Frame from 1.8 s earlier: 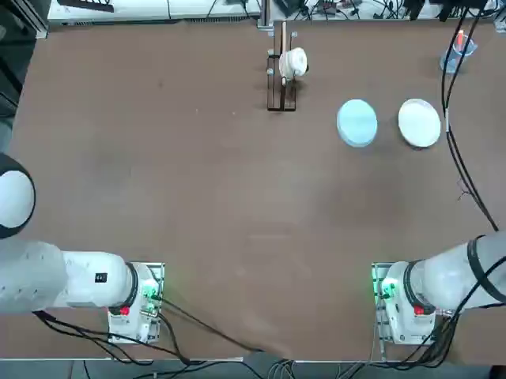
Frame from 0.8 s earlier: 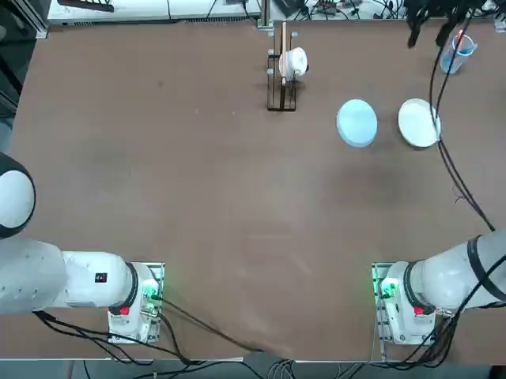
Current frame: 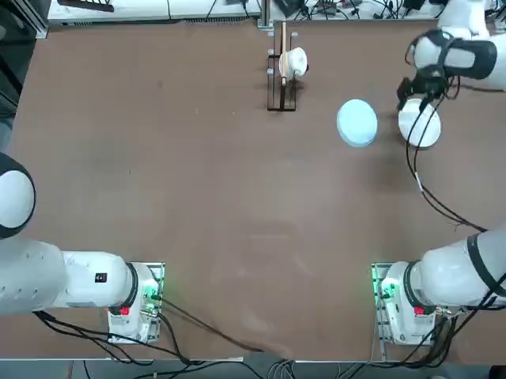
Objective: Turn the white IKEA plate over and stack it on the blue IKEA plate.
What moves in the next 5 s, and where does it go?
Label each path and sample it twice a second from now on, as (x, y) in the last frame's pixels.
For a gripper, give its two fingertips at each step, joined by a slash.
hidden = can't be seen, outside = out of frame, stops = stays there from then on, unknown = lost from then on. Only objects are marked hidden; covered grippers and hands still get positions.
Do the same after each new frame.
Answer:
white plate: (419, 122) (419, 122) (420, 123) (421, 126) (425, 122) (420, 107) (404, 88) (385, 78) (371, 87) (359, 97) (353, 102)
black robot gripper: (399, 110)/(421, 110) (395, 128)/(415, 130) (395, 131)/(409, 132) (397, 133)/(405, 133) (403, 125)/(407, 125) (402, 103)/(406, 104) (393, 75)/(397, 78) (387, 57)/(390, 60) (385, 70)/(387, 74) (379, 89)/(379, 93) (372, 99)/(373, 102)

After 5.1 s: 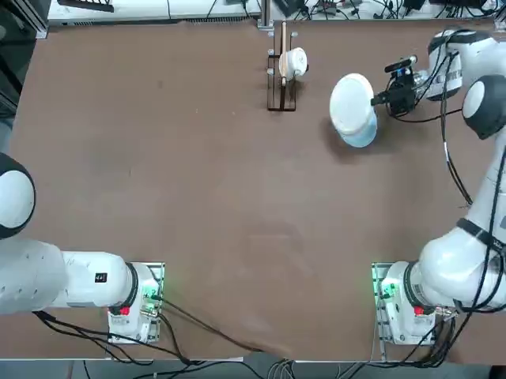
white plate: (352, 103) (349, 109) (352, 113) (352, 114) (355, 112) (356, 113) (355, 115) stops
black robot gripper: (371, 100)/(372, 104) (367, 107)/(368, 111) (369, 110)/(370, 113) (371, 106)/(372, 114) (377, 103)/(378, 113) (385, 98)/(386, 108) (399, 85)/(403, 95) (412, 69)/(417, 80) (405, 61)/(412, 62) (386, 71)/(403, 66) (379, 87)/(397, 83)

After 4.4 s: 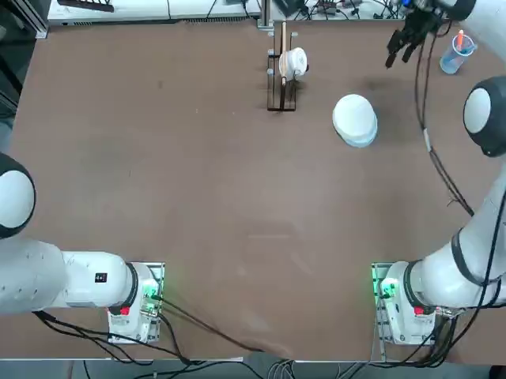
black robot gripper: (387, 67)/(405, 62) (381, 83)/(398, 79) (374, 98)/(392, 96) (367, 114)/(385, 113) (370, 116)/(389, 116) (375, 111)/(395, 111) (388, 74)/(411, 75) (408, 44)/(434, 45) (424, 22)/(453, 24) (426, 29)/(455, 31) (425, 36)/(453, 37)

